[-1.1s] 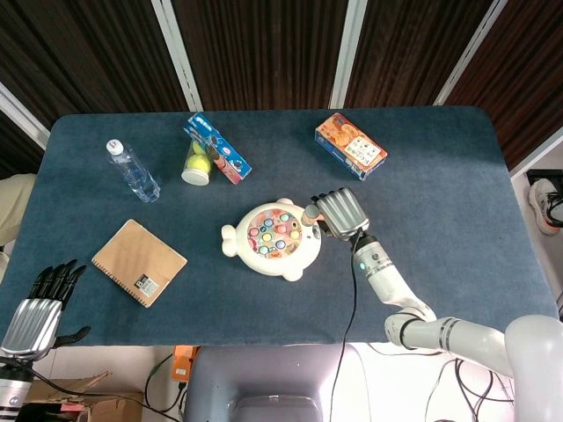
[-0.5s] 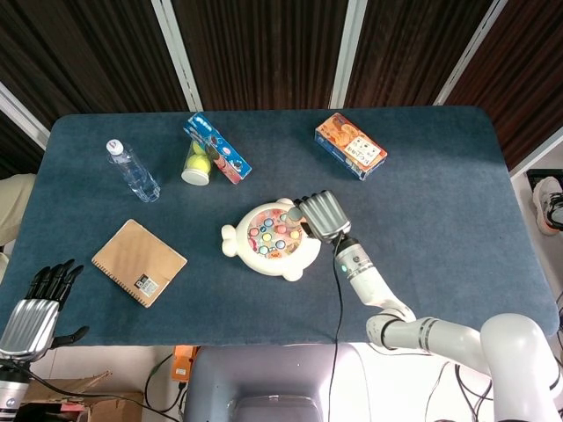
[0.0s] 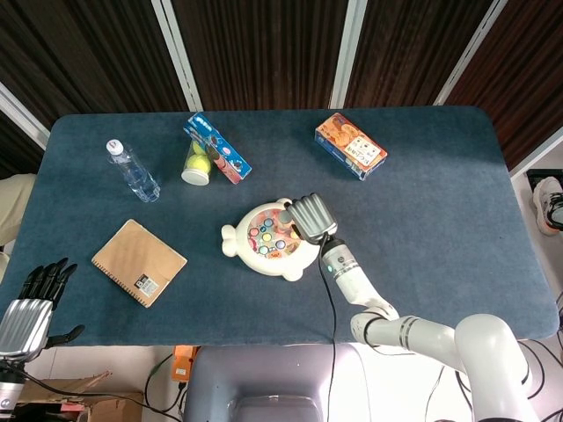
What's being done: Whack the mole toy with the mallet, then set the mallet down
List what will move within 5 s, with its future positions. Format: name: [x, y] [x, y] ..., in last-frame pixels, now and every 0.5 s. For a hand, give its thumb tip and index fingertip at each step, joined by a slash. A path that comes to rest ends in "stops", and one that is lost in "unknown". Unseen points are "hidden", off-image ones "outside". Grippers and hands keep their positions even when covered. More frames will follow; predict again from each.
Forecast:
small peach toy mallet: [301, 219] [302, 222] [312, 223] [315, 227] [327, 227] [361, 228] [383, 232] [382, 235] [383, 235] [385, 235] [388, 235]
right robot hand: [294, 226]/[287, 207] [296, 229]/[289, 210] [306, 230]/[299, 212] [308, 232]/[302, 214] [320, 233]/[314, 214] [353, 232]/[350, 214] [373, 236]/[372, 217] [371, 240]/[371, 221] [372, 240]/[372, 220] [375, 239]/[374, 220] [379, 239]/[376, 220]

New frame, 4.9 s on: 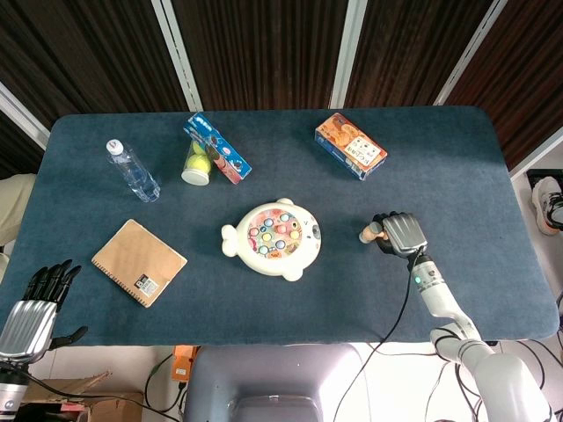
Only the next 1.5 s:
right robot hand: [378, 239]/[376, 220] [381, 240]/[377, 219] [382, 241]/[378, 217] [387, 247]/[382, 211]

